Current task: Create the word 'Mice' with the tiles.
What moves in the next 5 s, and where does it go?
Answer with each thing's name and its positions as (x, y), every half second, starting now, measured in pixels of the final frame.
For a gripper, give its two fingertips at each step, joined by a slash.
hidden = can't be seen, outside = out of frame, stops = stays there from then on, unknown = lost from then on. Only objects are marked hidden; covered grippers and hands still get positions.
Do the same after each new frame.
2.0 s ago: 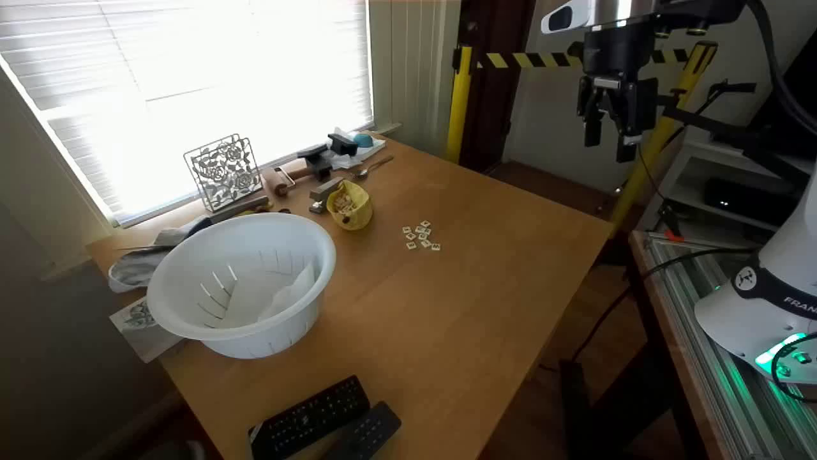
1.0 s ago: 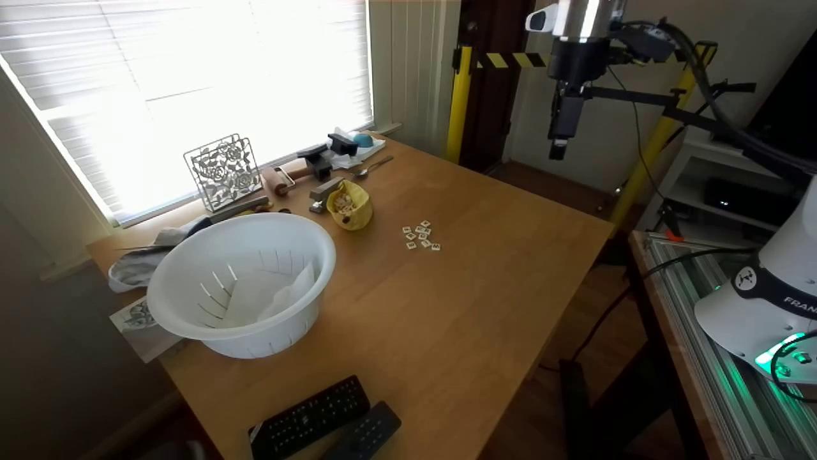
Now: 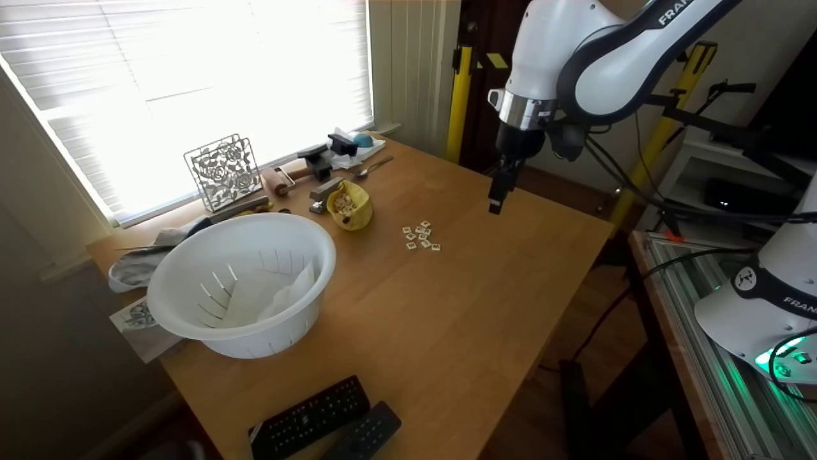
gripper: (507, 191)/(494, 211) (498, 189)/(483, 209) (480, 203)/(463, 221) (456, 222)/(448, 231) (442, 238)/(442, 238) (434, 242)/(434, 242) (435, 245)/(435, 246) (436, 248)/(435, 248) (432, 251)/(432, 251) stops

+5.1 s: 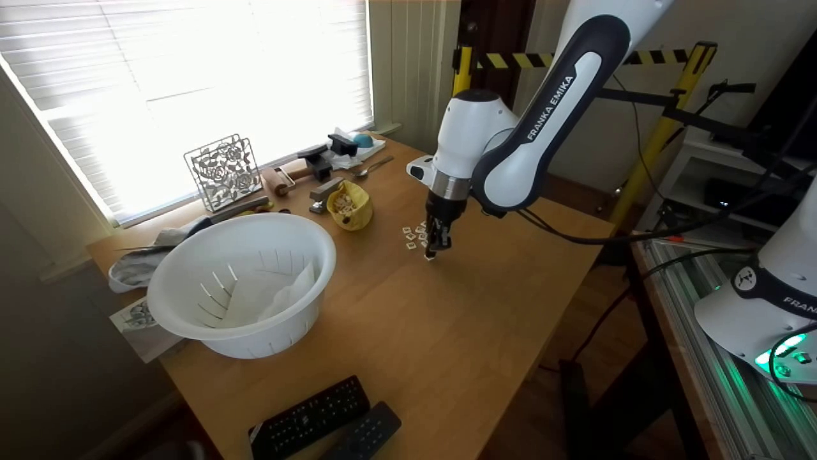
gripper: (430, 256)/(430, 256) (430, 253)/(430, 254) (430, 252)/(430, 252) (430, 248)/(430, 248) (428, 239)/(428, 239) (428, 242)/(428, 242) (427, 243)/(427, 243) (430, 244)/(430, 244) (435, 246)/(435, 247) stops

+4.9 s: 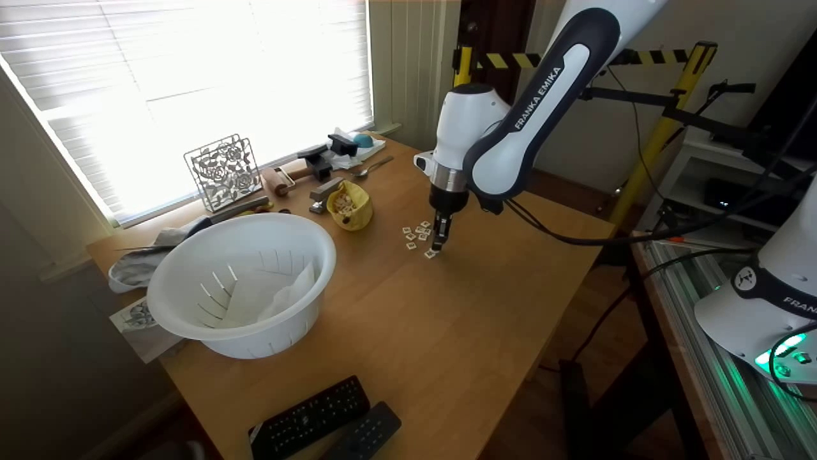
gripper: (436, 249)/(436, 249) (435, 252)/(435, 252) (435, 252)/(435, 252) (434, 251)/(434, 252) (432, 245)/(432, 245) (428, 237)/(428, 237) (425, 234)/(425, 234) (422, 235)/(422, 235) (420, 235)/(420, 235) (419, 241)/(419, 242) (426, 242)/(426, 242)

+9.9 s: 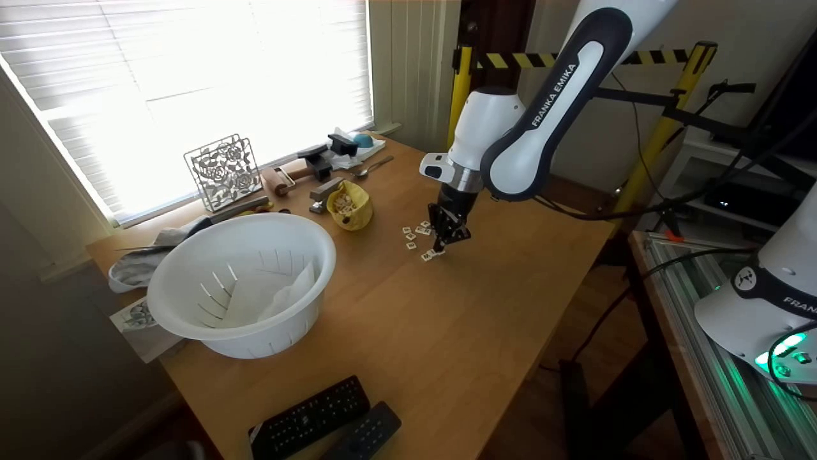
cream letter tile: (411, 245) (411, 245) (411, 245) (411, 245) (411, 245) (411, 245) (411, 245) (414, 243) (423, 240) (434, 241) (441, 242)
gripper: (438, 251)/(438, 251) (438, 250)/(438, 250) (437, 245)/(437, 245) (434, 240)/(434, 240) (423, 234)/(424, 234) (413, 238)/(413, 238) (407, 243)/(407, 243) (408, 241)/(408, 241) (419, 239)/(419, 239) (433, 237)/(433, 238) (440, 238)/(440, 238)

